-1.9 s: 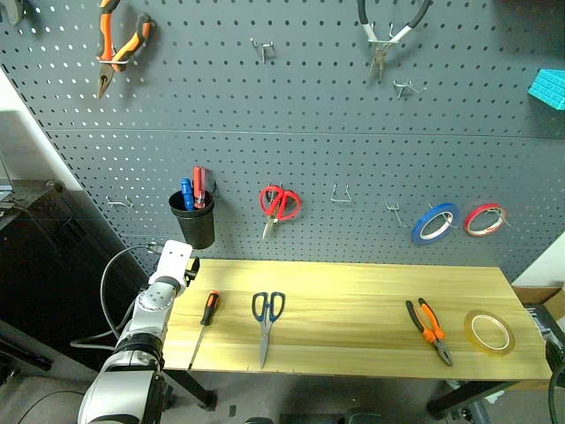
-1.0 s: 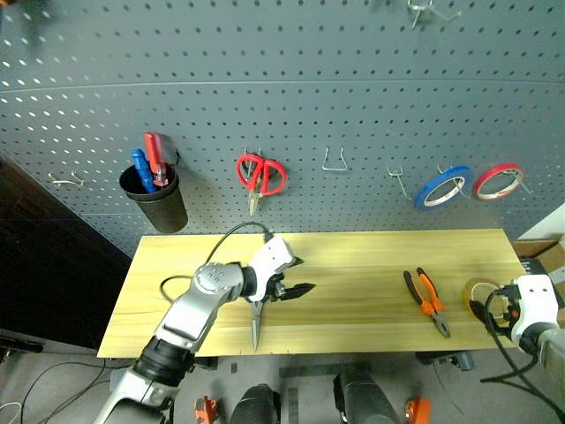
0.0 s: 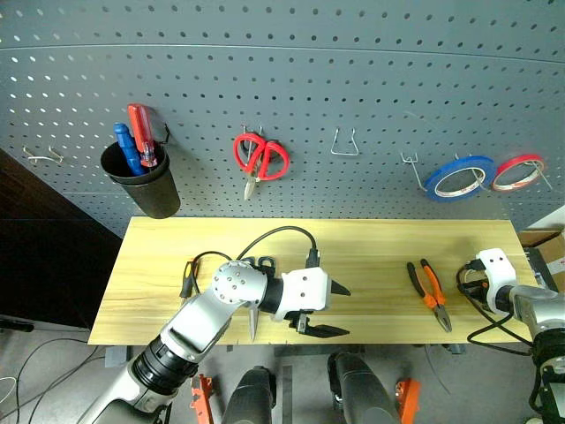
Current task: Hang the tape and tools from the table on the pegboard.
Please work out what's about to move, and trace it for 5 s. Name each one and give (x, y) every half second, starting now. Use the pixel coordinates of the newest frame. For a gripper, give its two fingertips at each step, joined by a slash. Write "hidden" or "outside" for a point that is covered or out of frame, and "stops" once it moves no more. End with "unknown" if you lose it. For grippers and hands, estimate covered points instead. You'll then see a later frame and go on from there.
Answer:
yellow tape roll: (486, 289) (481, 277) (450, 193) (428, 173) (410, 175) (402, 174) (402, 174) (403, 174) (406, 175) stops
orange and black pliers: (430, 294) (435, 295) (435, 294) (433, 293) (431, 293) (429, 290) (429, 289) (408, 248) (374, 179) (339, 111) (334, 110)
left gripper: (351, 294)/(350, 332) (345, 269)/(352, 306) (323, 243)/(337, 277) (320, 236)/(335, 268) (323, 232)/(337, 265) (333, 249)/(342, 283) (337, 257)/(346, 293) (323, 249)/(336, 281) (299, 232)/(318, 258) (274, 215)/(299, 236) (281, 205)/(307, 226)
right gripper: (476, 279)/(463, 285) (469, 280)/(458, 285) (431, 211)/(422, 217) (429, 226)/(413, 231) (439, 267)/(413, 270) (443, 281)/(416, 286) (441, 284)/(415, 290) (419, 245)/(394, 251) (387, 183)/(361, 189) (355, 120)/(329, 127) (350, 114)/(321, 124)

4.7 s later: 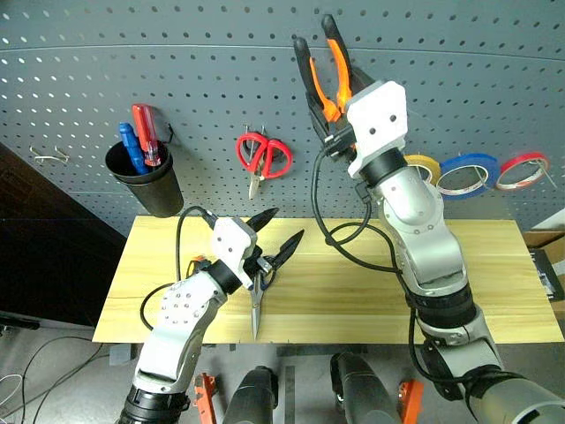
orange and black pliers: (329, 87) (336, 125) (358, 133) (350, 131) (358, 132) stops
blue-handled scissors: (257, 292) (257, 292) (259, 292) (258, 292) (260, 292) (267, 288) (274, 284) (265, 263) (255, 237) (257, 211) (267, 189)
left gripper: (279, 208)/(305, 230) (282, 202)/(308, 223) (289, 220)/(312, 238) (242, 288)/(267, 299) (240, 305)/(267, 309) (252, 299)/(270, 303) (264, 294)/(273, 297) (255, 273)/(263, 276) (246, 246)/(252, 251) (249, 223)/(254, 228) (260, 206)/(265, 211)
right gripper: (345, 97)/(319, 105) (353, 125)/(322, 136) (364, 168)/(328, 176) (347, 229)/(318, 251) (335, 238)/(309, 264) (334, 246)/(309, 273) (333, 254)/(308, 283) (342, 246)/(317, 277) (353, 237)/(326, 270) (355, 222)/(326, 256) (349, 202)/(318, 236)

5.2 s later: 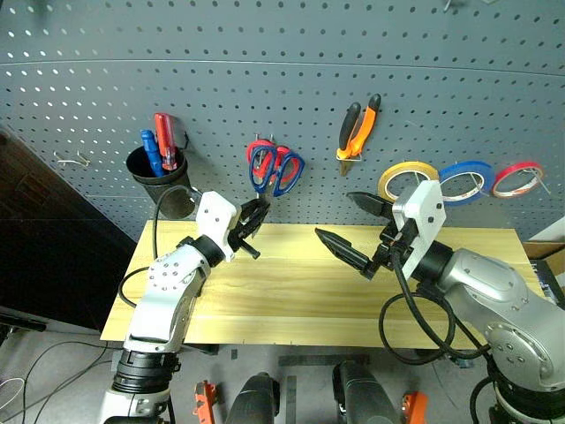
yellow tape roll: (409, 183) (410, 183) (411, 184) (408, 183) (406, 182) (409, 183) (408, 183) (411, 184) (418, 195) (414, 203) (410, 206)
orange and black pliers: (358, 134) (359, 135) (361, 135) (357, 135) (354, 134) (358, 134) (358, 134) (360, 135) (371, 146) (368, 155) (365, 161)
blue-handled scissors: (271, 180) (271, 184) (272, 182) (268, 181) (266, 179) (269, 177) (269, 177) (272, 177) (285, 182) (287, 189) (287, 193)
orange and black screwdriver: (196, 296) (197, 296) (197, 296) (200, 297) (201, 298) (204, 297) (203, 297) (200, 280) (206, 144) (185, 115) (193, 159)
left gripper: (264, 199)/(269, 204) (225, 231)/(246, 239) (179, 271)/(209, 277) (159, 286)/(192, 289) (166, 286)/(198, 290) (195, 283)/(219, 287) (203, 282)/(217, 285) (199, 265)/(209, 267) (199, 136)/(215, 138) (176, 105)/(193, 107) (163, 118)/(201, 124)
right gripper: (346, 193)/(315, 228) (332, 213)/(302, 247) (315, 238)/(288, 271) (309, 252)/(284, 286) (312, 256)/(288, 292) (315, 254)/(292, 291) (314, 251)/(292, 290) (306, 254)/(289, 300) (308, 239)/(294, 285) (310, 229)/(297, 275) (306, 193)/(287, 239)

